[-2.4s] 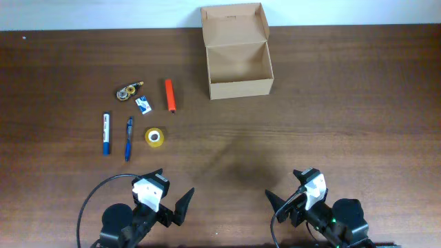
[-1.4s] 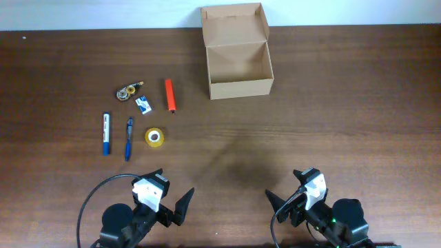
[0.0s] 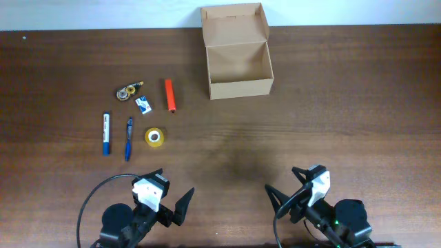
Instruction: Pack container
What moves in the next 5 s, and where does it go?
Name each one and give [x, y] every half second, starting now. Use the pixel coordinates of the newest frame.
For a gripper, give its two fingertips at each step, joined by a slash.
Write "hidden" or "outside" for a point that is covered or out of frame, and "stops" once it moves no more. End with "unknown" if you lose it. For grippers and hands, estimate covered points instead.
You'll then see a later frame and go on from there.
open cardboard box: [238, 53] [238, 53] [238, 53] [238, 53] [238, 53] [235, 55] [229, 60] [217, 76] [222, 89] [227, 97] [227, 100]
robot's right gripper: [267, 187]/[292, 170] [274, 171]/[295, 165] [258, 147]/[286, 142] [245, 90]/[277, 82] [261, 72]/[290, 67] [269, 75]/[273, 74] [272, 79]/[272, 79] [256, 99]/[256, 99] [262, 102]/[262, 102] [267, 113]/[267, 113] [263, 125]/[263, 125]

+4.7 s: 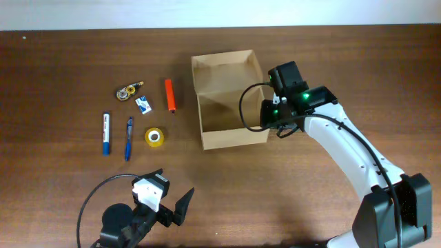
robot's right gripper: [269, 120]/[269, 120] [259, 128]/[259, 128] [263, 134]/[263, 134] [263, 135]/[263, 135] [263, 136]/[263, 136] [254, 141]/[271, 139] [270, 140]/[292, 137] [303, 184]/[325, 176] [317, 219]/[344, 206] [311, 227]/[346, 208] [311, 227]/[346, 208]

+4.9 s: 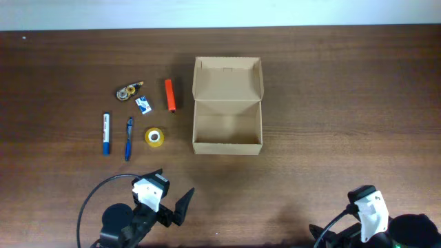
robot's left gripper: [164, 172]/[193, 190] [164, 172]/[193, 190] [164, 172]/[193, 190] [164, 172]/[193, 190] [165, 172]/[193, 190] [151, 166]/[183, 177] [145, 153]/[179, 159] [133, 127]/[167, 128] [136, 126]/[169, 127] [134, 111]/[168, 112] [130, 94]/[163, 95]

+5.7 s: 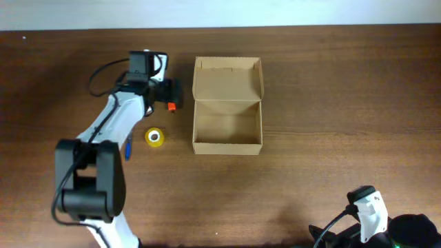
orange stapler: [170, 96] [170, 96] [170, 96] [167, 91] [160, 83] [175, 78] [198, 92] [223, 121] hidden hidden hidden
robot's left gripper: [149, 85]/[179, 89] [158, 91]/[183, 92] [163, 96]/[179, 96] [168, 96]/[174, 96] [161, 87]/[166, 87] [165, 70]/[171, 70] [207, 93]/[213, 94] [217, 118]/[223, 119] [225, 114]/[230, 118] [227, 123]/[229, 129] [226, 130]/[227, 135]

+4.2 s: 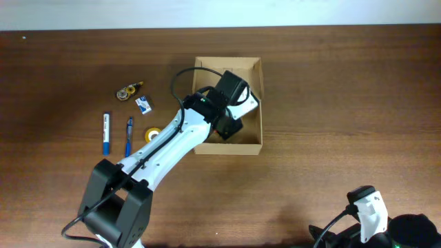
robot's left gripper: [227, 120]/[231, 124] [225, 124]/[227, 130] [227, 133]/[228, 138] [226, 131]/[228, 145] [227, 127]/[230, 140] [196, 90]/[207, 103] [142, 90]/[157, 97] [127, 93]/[143, 94] [128, 88]/[143, 90] [130, 96]/[145, 98] [140, 106]/[154, 107]

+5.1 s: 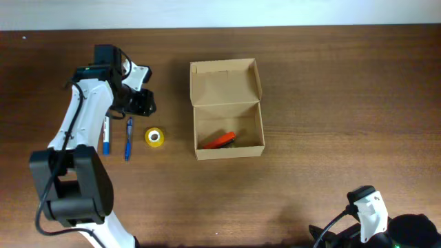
robot's left gripper: [143, 109]/[157, 110] [151, 114]/[164, 117] [147, 119]/[161, 122] [145, 131]/[159, 133] [139, 128]/[161, 130] [140, 136]/[164, 138] [143, 140]/[168, 143] [138, 117]/[163, 117] [132, 105]/[161, 102] [138, 105]/[161, 99] [135, 110]/[155, 102]

